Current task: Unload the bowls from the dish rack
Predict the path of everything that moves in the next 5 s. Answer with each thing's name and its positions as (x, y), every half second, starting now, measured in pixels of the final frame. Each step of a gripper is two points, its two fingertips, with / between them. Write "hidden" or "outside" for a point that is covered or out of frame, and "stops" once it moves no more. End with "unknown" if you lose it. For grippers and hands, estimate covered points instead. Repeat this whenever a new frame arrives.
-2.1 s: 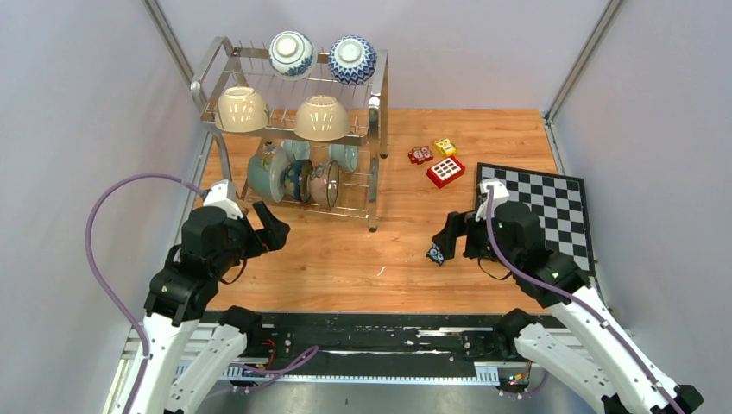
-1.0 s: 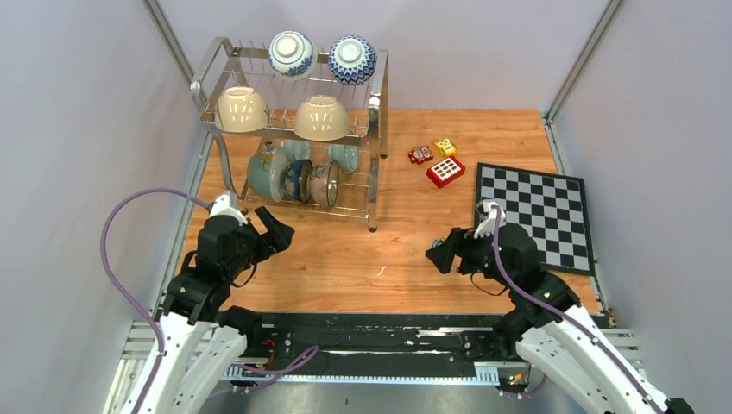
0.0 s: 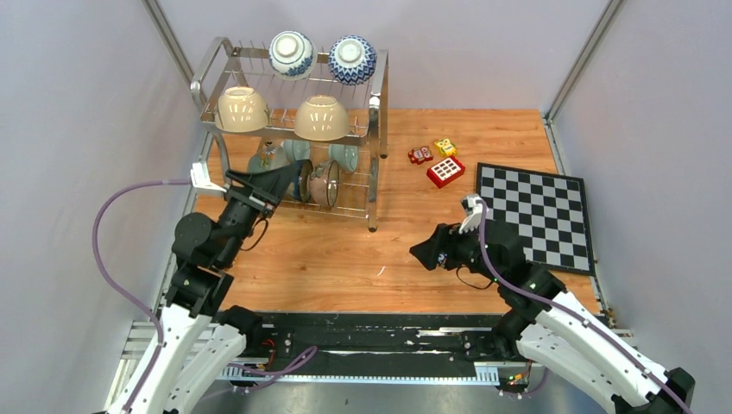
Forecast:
robot's left gripper: (290, 177)/(295, 165) (300, 153)/(298, 139) (310, 147)/(307, 133) (313, 140)/(309, 127) (315, 138)/(311, 126) (317, 135)/(313, 125) (318, 132)/(314, 125) (319, 131)/(316, 125) stops
robot's right gripper: (411, 248)/(432, 243) (414, 249)/(436, 243) (416, 247)/(437, 242) (417, 245)/(438, 241) (419, 245)/(440, 240) (420, 246)/(442, 241) (421, 248)/(443, 243) (424, 250)/(446, 244) (425, 251)/(447, 245) stops

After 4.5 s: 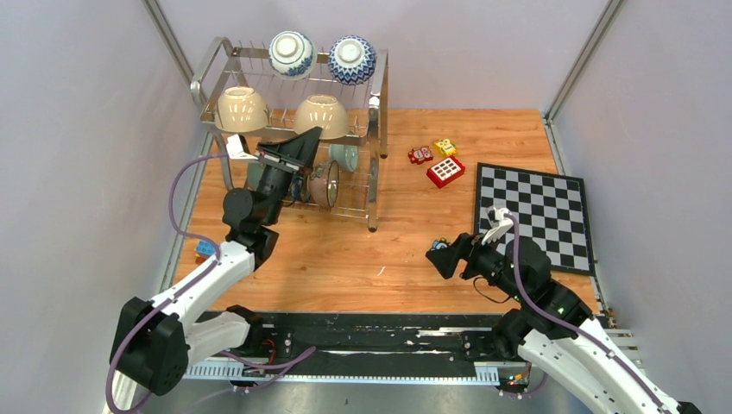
beige bowl with white inside: (321, 118) (321, 115) (321, 112) (321, 109) (313, 87) (306, 78) (295, 96) (296, 126) (299, 162) (302, 198) (312, 233)
robot's left gripper: (320, 128)/(318, 127) (321, 126)/(320, 126) (321, 120)/(321, 120) (321, 115)/(321, 115) (312, 98)/(312, 98) (307, 90)/(307, 90) (302, 111)/(302, 112) (303, 133)/(303, 133) (290, 165)/(291, 165) (306, 197)/(307, 197) (317, 229)/(318, 229)
robot's right gripper: (427, 252)/(450, 246) (430, 253)/(453, 247) (433, 256)/(456, 250) (436, 259)/(459, 253) (437, 259)/(460, 253) (439, 258)/(462, 252) (442, 248)/(466, 242) (443, 244)/(467, 237) (444, 241)/(469, 234) (425, 250)/(446, 245) (397, 256)/(417, 254)

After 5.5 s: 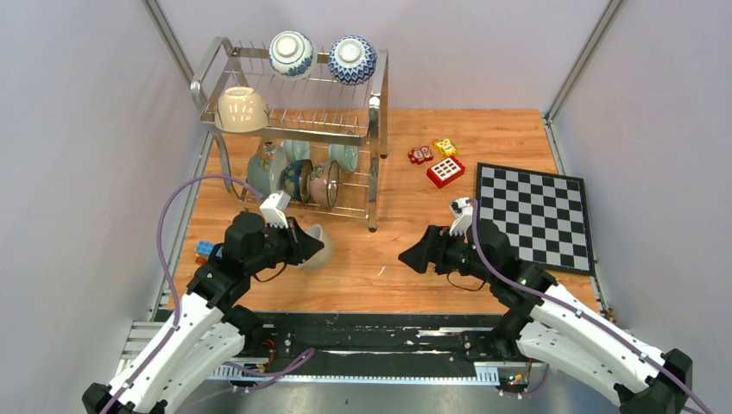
beige bowl with white inside: (316, 247) (317, 258) (333, 263) (352, 266) (365, 276) (370, 280) (372, 280) (379, 278) (396, 272) (421, 263) (444, 251)
robot's left gripper: (322, 244)/(323, 244) (330, 258)/(331, 258) (346, 265)/(346, 265) (360, 284)/(360, 284) (368, 302)/(368, 302) (371, 305)/(371, 305) (373, 305)/(373, 306) (374, 306)/(373, 306) (374, 281)/(380, 311) (328, 257)/(358, 275) (300, 271)/(323, 270)
robot's right gripper: (400, 255)/(419, 254) (405, 262)/(426, 259) (417, 269)/(440, 265) (412, 259)/(435, 250) (391, 263)/(409, 249) (382, 272)/(397, 259) (381, 269)/(390, 261) (386, 268)/(386, 267) (406, 259)/(407, 258) (442, 256)/(443, 255) (469, 254)/(470, 254)

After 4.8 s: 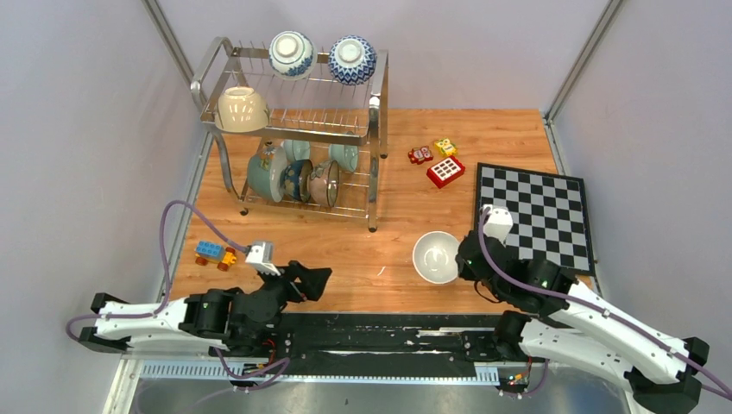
beige bowl with white inside: (438, 257) (450, 236) (447, 202) stops
robot's left gripper: (304, 266)/(330, 267) (296, 278)/(323, 277) (301, 284)/(329, 283) (299, 287)/(327, 283) (298, 286)/(326, 283) (295, 272)/(324, 273) (343, 263)/(357, 294) (366, 291)/(351, 345) (362, 290)/(345, 349) (347, 285)/(329, 347) (320, 223)/(339, 251)
robot's right gripper: (459, 255)/(460, 255) (476, 246)/(477, 246) (463, 210)/(464, 210) (467, 213)/(468, 214) (455, 205)/(473, 214) (449, 187)/(474, 197) (430, 222)/(445, 212) (434, 271)/(425, 239) (460, 334)/(427, 286) (437, 313)/(414, 268) (414, 232)/(435, 211)

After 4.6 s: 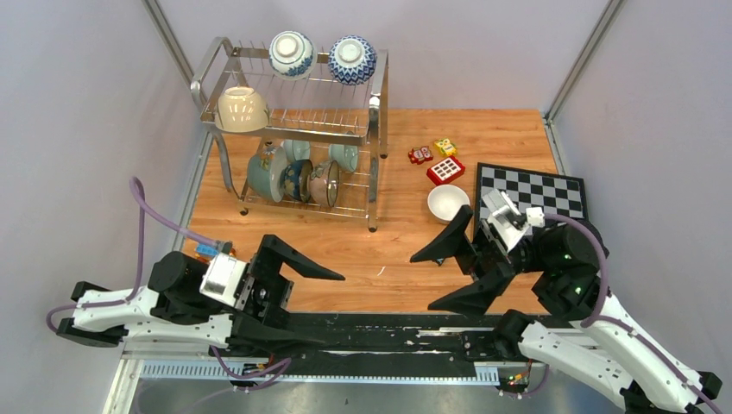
robot's left gripper: (344, 280)/(328, 341) (300, 214)/(324, 229) (236, 164)/(279, 156) (275, 127)/(315, 120) (294, 164)/(315, 156) (325, 176)/(316, 207) (283, 142)/(296, 146) (249, 129)/(266, 117) (237, 135)/(240, 115) (237, 152)/(234, 129) (243, 150)/(238, 130)
robot's right gripper: (427, 303)/(409, 259) (420, 224)/(446, 209) (426, 229)/(456, 221) (424, 242)/(454, 232) (437, 245)/(461, 233) (420, 250)/(442, 232) (416, 247)/(438, 230) (427, 241)/(451, 227) (431, 250)/(452, 233) (428, 256)/(447, 237) (428, 256)/(447, 237)

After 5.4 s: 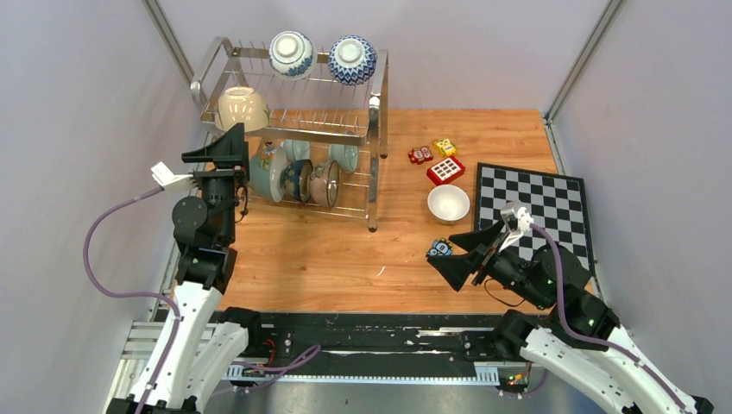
robot's left gripper: (243, 141)/(238, 123) (247, 136)/(243, 119) (246, 132)/(242, 116) (243, 134)/(239, 119) (241, 129)/(237, 117) (242, 124)/(239, 114) (240, 122)/(239, 115) (241, 123)/(240, 118) (240, 119)/(239, 114) (244, 114)/(243, 113) (246, 114)/(246, 114)

